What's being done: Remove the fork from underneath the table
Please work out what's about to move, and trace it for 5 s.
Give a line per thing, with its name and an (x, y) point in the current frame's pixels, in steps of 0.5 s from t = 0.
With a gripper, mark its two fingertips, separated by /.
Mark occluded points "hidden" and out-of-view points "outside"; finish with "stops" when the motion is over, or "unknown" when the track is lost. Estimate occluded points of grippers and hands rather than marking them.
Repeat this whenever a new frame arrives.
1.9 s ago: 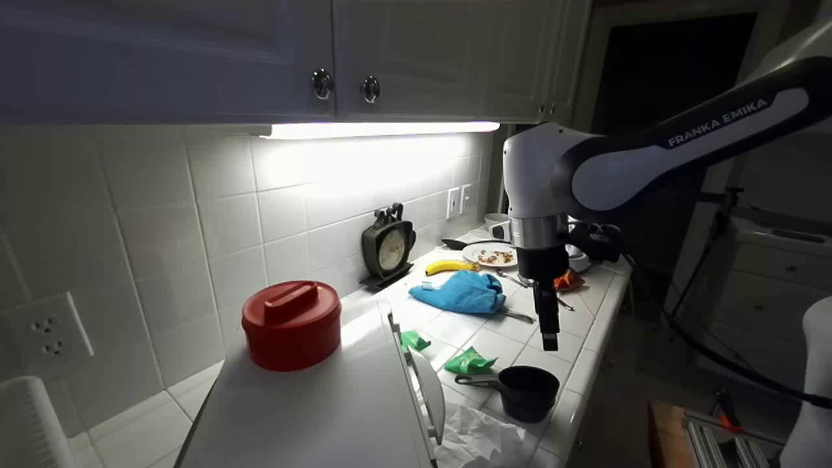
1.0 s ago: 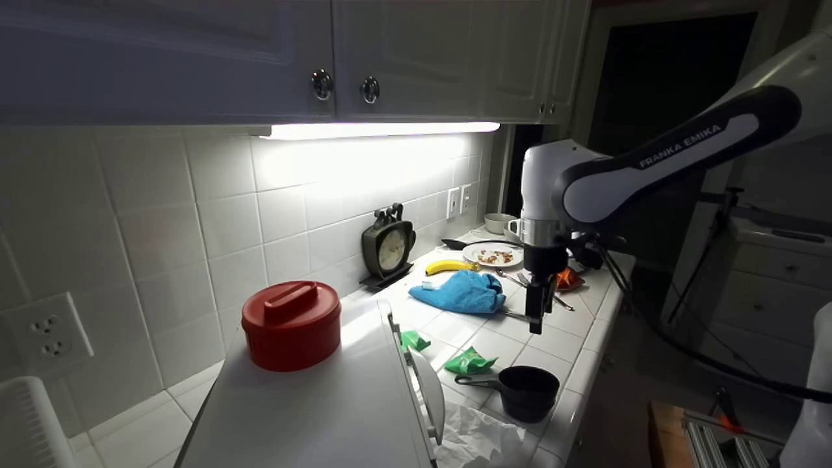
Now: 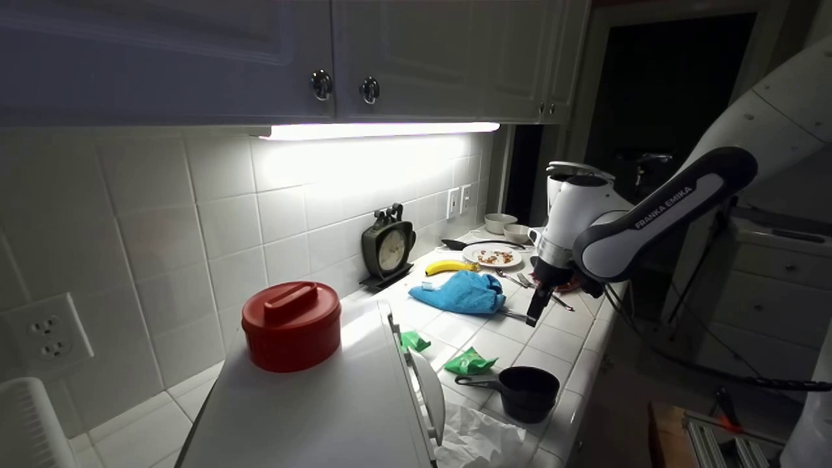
gripper: (541, 302)/(531, 323) (544, 302)/(532, 322) (540, 296)/(524, 311) (517, 306)/(503, 320) (506, 307)/(499, 314) (501, 309)/(499, 311) (506, 316)/(505, 318) (531, 316)/(531, 317) (554, 308)/(554, 309) (562, 305)/(562, 305) (556, 296)/(551, 301)

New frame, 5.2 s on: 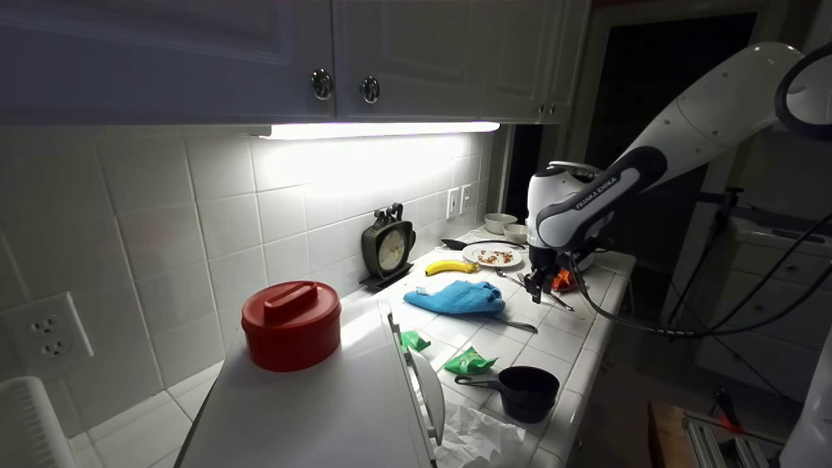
silver fork: (501, 320) (501, 320) (501, 320) (501, 317) (506, 313) (515, 312) (534, 307) (553, 301) (565, 298) stops
blue towel: (456, 299) (456, 299) (456, 299) (457, 299) (459, 299) (463, 299) (472, 299) (481, 299) stops
gripper: (547, 292)/(538, 301) (528, 299)/(513, 314) (522, 312)/(511, 325) (520, 318)/(515, 323) (519, 319)/(518, 320) (528, 316)/(528, 317) (557, 305)/(557, 306) (574, 302)/(574, 303) (590, 299)/(590, 300) stops

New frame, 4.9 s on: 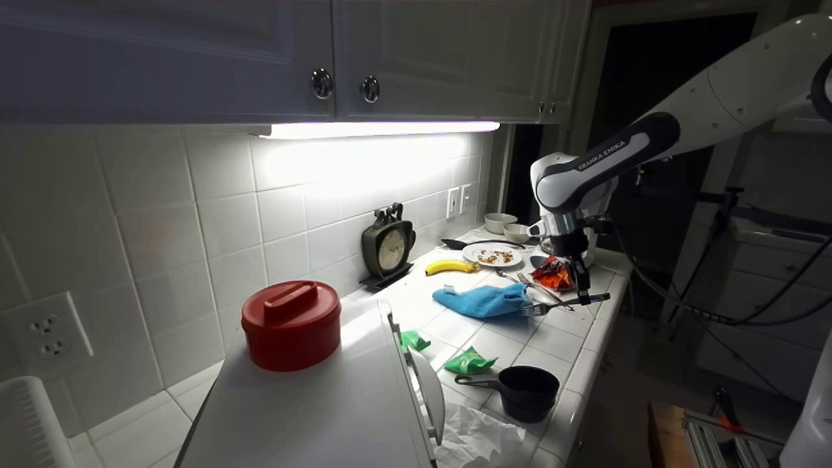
silver fork: (564, 304) (572, 304) (580, 302) (584, 299) (577, 296) (568, 296) stops
gripper: (586, 302)/(587, 303) (591, 301)/(591, 301) (602, 294)/(603, 295) (609, 297)/(609, 298) (590, 296)/(590, 298) (578, 298)/(576, 301) (566, 284)/(555, 295) (549, 274)/(529, 283) (534, 283)/(516, 290) (527, 291)/(519, 294) (515, 273)/(514, 274)

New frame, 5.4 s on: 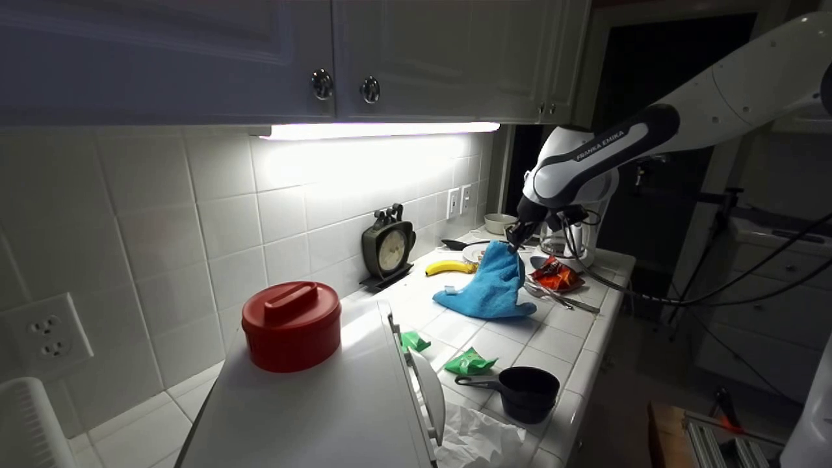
blue towel: (490, 287) (493, 270) (493, 257) (493, 247) (480, 241) (470, 240) (465, 245) (467, 263) (468, 283) (465, 333) (465, 333)
gripper: (512, 251)/(512, 251) (512, 226)/(512, 226) (508, 204)/(508, 204) (500, 189)/(499, 189) (489, 178)/(489, 178) (481, 174)/(480, 174) (468, 177)/(468, 178) (474, 194)/(474, 194) (472, 212)/(471, 213) (484, 230)/(476, 238) (513, 234)/(499, 249)

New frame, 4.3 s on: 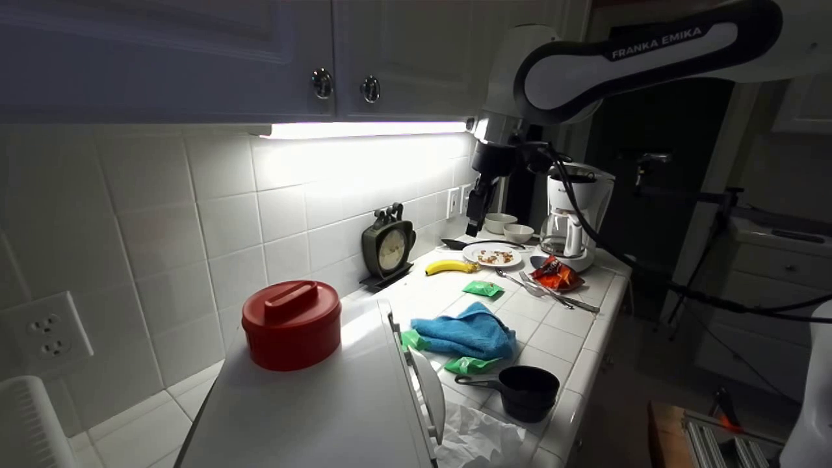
gripper: (477, 229)/(472, 235) (503, 229)/(491, 242) (523, 249)/(509, 264) (522, 260)/(510, 276) (514, 271)/(501, 287) (501, 276)/(490, 292) (498, 282)/(489, 295) (491, 286)/(487, 291) (487, 288)/(486, 289) (482, 269)/(476, 279) (482, 269)/(473, 286)

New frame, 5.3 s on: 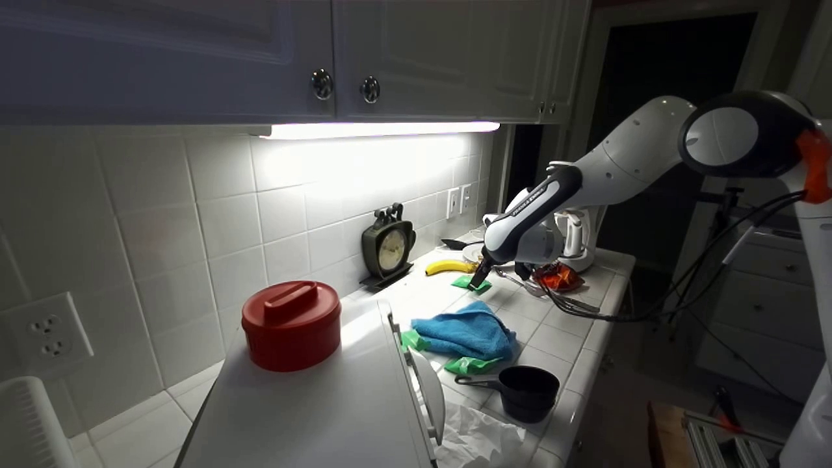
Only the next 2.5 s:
green packet: (471, 283) (468, 285) (466, 288) (467, 292) (468, 297) (469, 300)
gripper: (480, 272)/(471, 288) (472, 279)/(467, 289) (470, 286)/(468, 291) (476, 290)/(473, 296) (492, 275)/(484, 288) (517, 254)/(508, 268)

